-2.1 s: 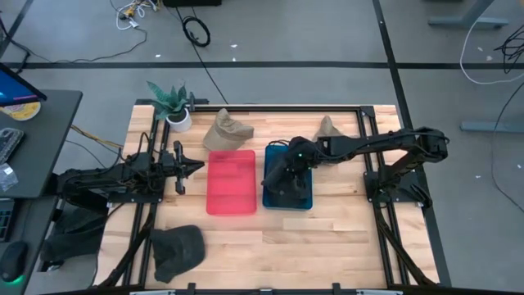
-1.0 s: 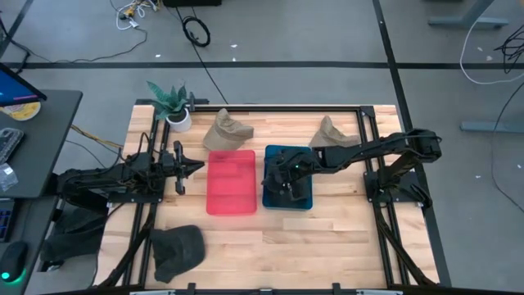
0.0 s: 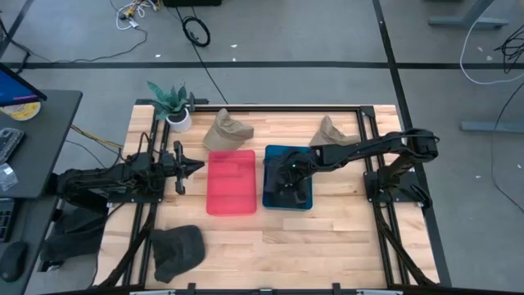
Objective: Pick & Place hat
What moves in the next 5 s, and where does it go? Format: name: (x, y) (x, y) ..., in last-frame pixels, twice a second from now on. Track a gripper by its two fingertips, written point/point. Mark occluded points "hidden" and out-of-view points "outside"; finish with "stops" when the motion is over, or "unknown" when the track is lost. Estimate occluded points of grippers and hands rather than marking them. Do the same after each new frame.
robot's right gripper: (278, 188)/(278, 188) (278, 188)/(278, 187) (277, 182)/(277, 182) (284, 166)/(284, 166) (285, 177)/(285, 176) (278, 179)/(278, 179) (278, 183)/(278, 182) (279, 187)/(279, 179) (283, 180)/(282, 169) (287, 166)/(290, 158) (288, 173)/(290, 166)

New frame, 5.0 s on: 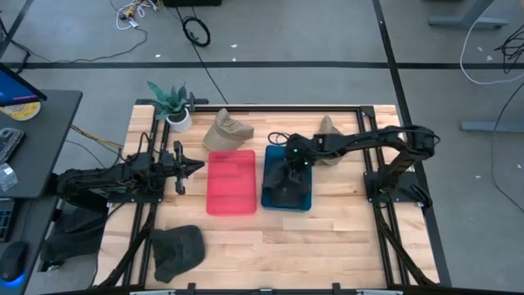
robot's left gripper: (204, 163)/(204, 164) (204, 163)/(204, 164) (204, 163)/(204, 164) (203, 160)/(203, 161) (202, 156)/(202, 157) (201, 157)/(201, 158) (183, 173)/(182, 175) (163, 178)/(162, 179) (174, 184)/(173, 186) (208, 202)/(207, 204) (215, 214)/(215, 216)
robot's right gripper: (288, 173)/(290, 166) (286, 159)/(288, 151) (281, 167)/(283, 158) (301, 173)/(301, 163) (319, 168)/(319, 158) (321, 169)/(322, 159) (319, 174)/(319, 164) (318, 175)/(319, 166) (319, 171)/(321, 162) stops

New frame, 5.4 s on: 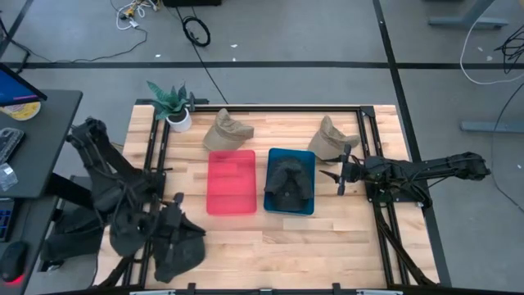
dark gray cap: (177, 252) (177, 252) (177, 252) (177, 251) (176, 250) (185, 247) (213, 222) (228, 216) (238, 208) (249, 200) (248, 231)
robot's left gripper: (205, 233)/(204, 234) (182, 254)/(182, 256) (178, 259)/(181, 263) (173, 256)/(179, 268) (175, 261)/(176, 263) (176, 261)/(176, 261) (200, 232)/(200, 232) (216, 221)/(216, 221) (234, 215)/(234, 215) (236, 207)/(236, 207) (235, 231)/(235, 231)
robot's right gripper: (319, 170)/(321, 161) (319, 169)/(320, 160) (319, 169)/(321, 160) (319, 169)/(321, 160) (319, 169)/(321, 160) (319, 167)/(321, 158) (319, 167)/(321, 158) (320, 162)/(321, 155) (323, 172)/(320, 164) (304, 183)/(301, 175) (279, 205)/(277, 194)

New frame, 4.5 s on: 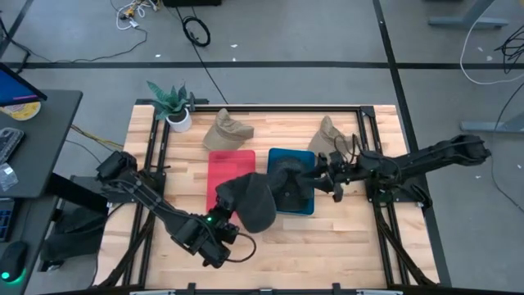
dark gray cap: (249, 200) (248, 231) (247, 238) (248, 235) (248, 233) (248, 230) (263, 212) (279, 194) (284, 187) (288, 184) (290, 182)
robot's left gripper: (236, 207)/(236, 207) (235, 231)/(235, 231) (235, 237)/(235, 237) (235, 233)/(235, 233) (235, 230)/(235, 230) (237, 226)/(236, 227) (242, 223)/(239, 232) (235, 222)/(233, 232) (222, 220)/(223, 230) (218, 222)/(219, 232) (206, 212)/(210, 224)
robot's right gripper: (304, 183)/(301, 175) (279, 205)/(277, 194) (257, 229)/(253, 218) (254, 237)/(251, 227) (258, 237)/(255, 228) (260, 233)/(260, 233) (266, 221)/(266, 221) (288, 201)/(288, 201) (299, 194)/(299, 194) (300, 187)/(300, 187) (303, 190)/(303, 190)

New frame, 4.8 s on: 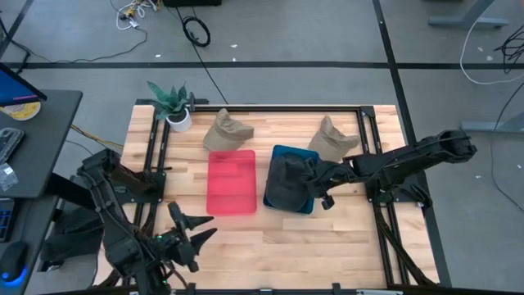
robot's left gripper: (213, 217)/(216, 228) (204, 210)/(209, 221) (205, 196)/(210, 206) (203, 175)/(209, 184) (204, 175)/(210, 184) (204, 175)/(210, 185) (205, 176)/(210, 186) (206, 178)/(210, 187) (208, 168)/(214, 177) (210, 170)/(215, 179) (228, 176)/(231, 186)
robot's right gripper: (302, 190)/(302, 190) (300, 188)/(300, 187) (295, 185)/(294, 177) (274, 170)/(275, 163) (278, 175)/(279, 170) (277, 180)/(277, 175) (284, 175)/(285, 170) (311, 183)/(312, 179) (308, 182)/(309, 178) (303, 182)/(304, 178) (297, 176)/(298, 172)

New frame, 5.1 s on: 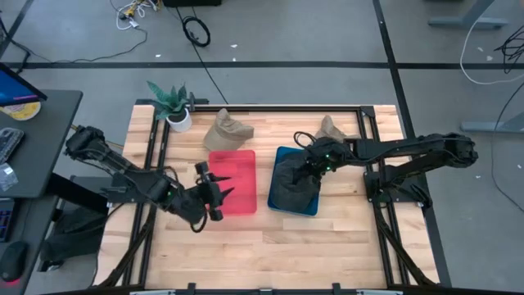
robot's left gripper: (231, 177)/(234, 187) (220, 167)/(222, 176) (216, 163)/(216, 172) (212, 153)/(214, 162) (205, 157)/(206, 166) (203, 162)/(203, 171) stops
robot's right gripper: (296, 175)/(297, 171) (296, 174)/(296, 170) (295, 172)/(296, 168) (297, 173)/(297, 169) (297, 173)/(298, 169) (297, 170)/(298, 166) (299, 169)/(300, 165) (307, 163)/(308, 160) (321, 139)/(324, 136) (329, 126)/(333, 124) (334, 133)/(338, 131)

